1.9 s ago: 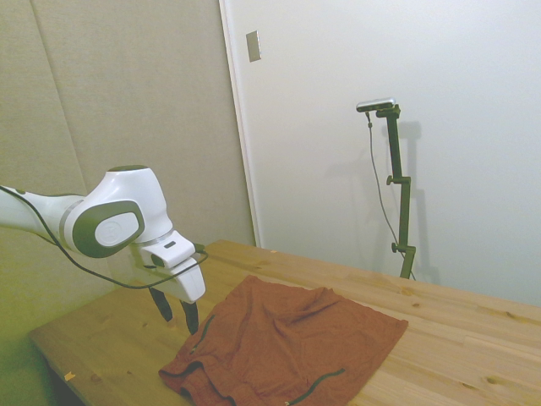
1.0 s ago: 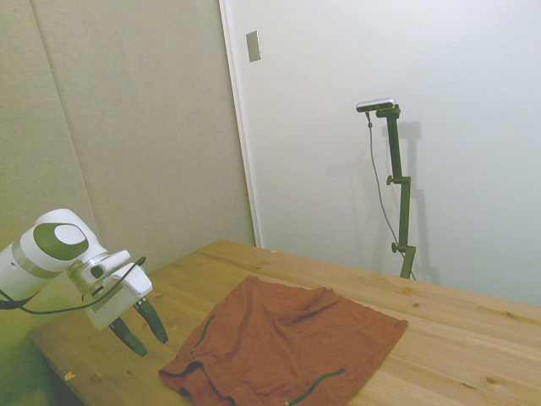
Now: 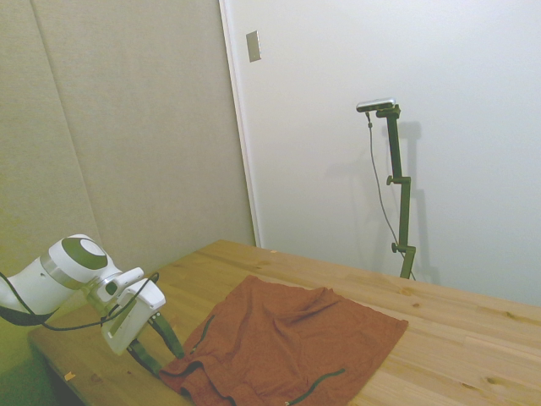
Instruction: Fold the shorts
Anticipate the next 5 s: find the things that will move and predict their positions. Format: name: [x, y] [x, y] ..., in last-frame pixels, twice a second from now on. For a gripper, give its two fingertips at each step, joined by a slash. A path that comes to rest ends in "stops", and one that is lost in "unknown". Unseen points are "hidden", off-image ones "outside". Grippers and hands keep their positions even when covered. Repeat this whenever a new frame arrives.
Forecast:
rust-brown shorts: [283, 348] [283, 348] [283, 348] [283, 348] [280, 348] [270, 348] [270, 349] [274, 354] [277, 356] stops
gripper: [180, 355]/[163, 373] [186, 353]/[169, 371] [183, 359]/[170, 372] [177, 366]/[171, 373] [165, 366]/[164, 366] [151, 346]/[151, 346] [177, 316]/[177, 316] [190, 320]/[190, 320] [220, 392]/[220, 392] outside/[237, 404] [249, 397]/[234, 383]

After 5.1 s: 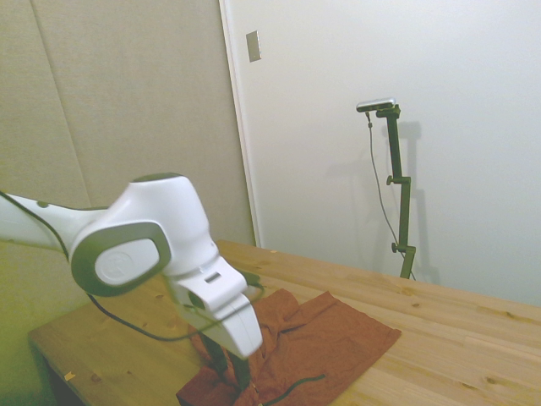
rust-brown shorts: [279, 356] [279, 356] [279, 356] [279, 356] [280, 356] [281, 356] [282, 356] [282, 356] [286, 357] [291, 361] [296, 362]
gripper: [240, 377]/[222, 365] [206, 310]/[187, 320] [199, 310]/[180, 323] [205, 314]/[187, 325] [211, 316]/[194, 327] [221, 319]/[208, 327] [220, 323]/[216, 325] [224, 321]/[224, 321] [271, 314]/[271, 314] [317, 326]/[317, 326] [352, 315]/[352, 315]

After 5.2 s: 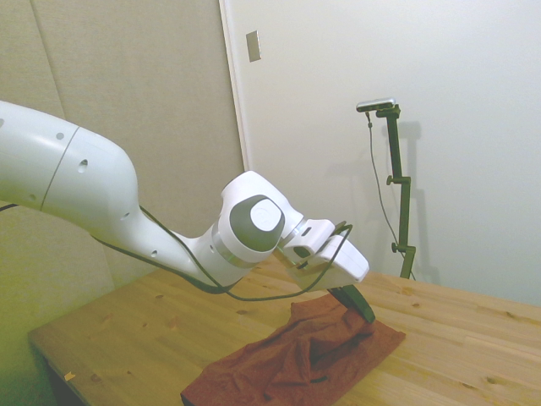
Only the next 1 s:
gripper: [369, 318]/[369, 318] [387, 302]/[379, 302] [282, 321]/[267, 315]

